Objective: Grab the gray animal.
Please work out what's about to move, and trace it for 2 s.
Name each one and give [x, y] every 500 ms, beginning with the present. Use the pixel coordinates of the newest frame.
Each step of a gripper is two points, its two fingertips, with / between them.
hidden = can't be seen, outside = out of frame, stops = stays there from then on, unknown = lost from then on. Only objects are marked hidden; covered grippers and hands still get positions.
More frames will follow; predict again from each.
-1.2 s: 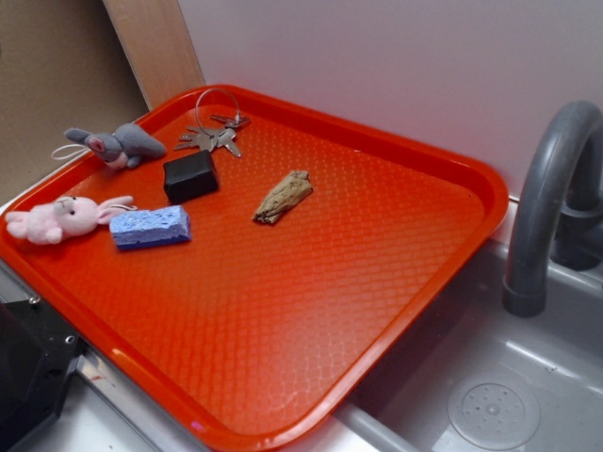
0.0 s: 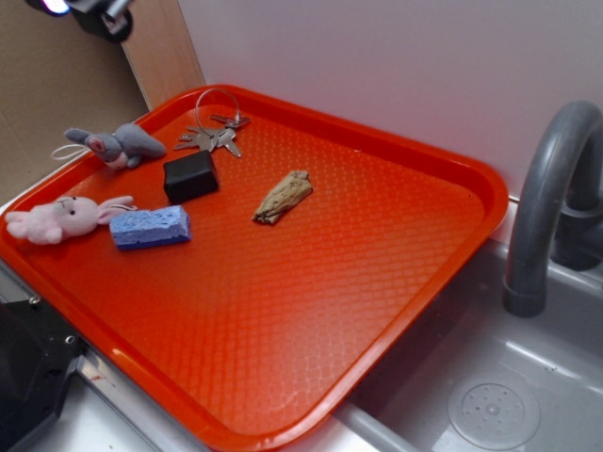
gray plush animal: [118, 146] [117, 142] [116, 139] [115, 133] [115, 120]
black box: [190, 176] [185, 169] [180, 163] [175, 157] [175, 157]
robot's right gripper: [57, 11]/[106, 30] [91, 61]/[136, 88] [91, 126]/[128, 163] [88, 133]/[114, 163] [94, 136]/[115, 155]

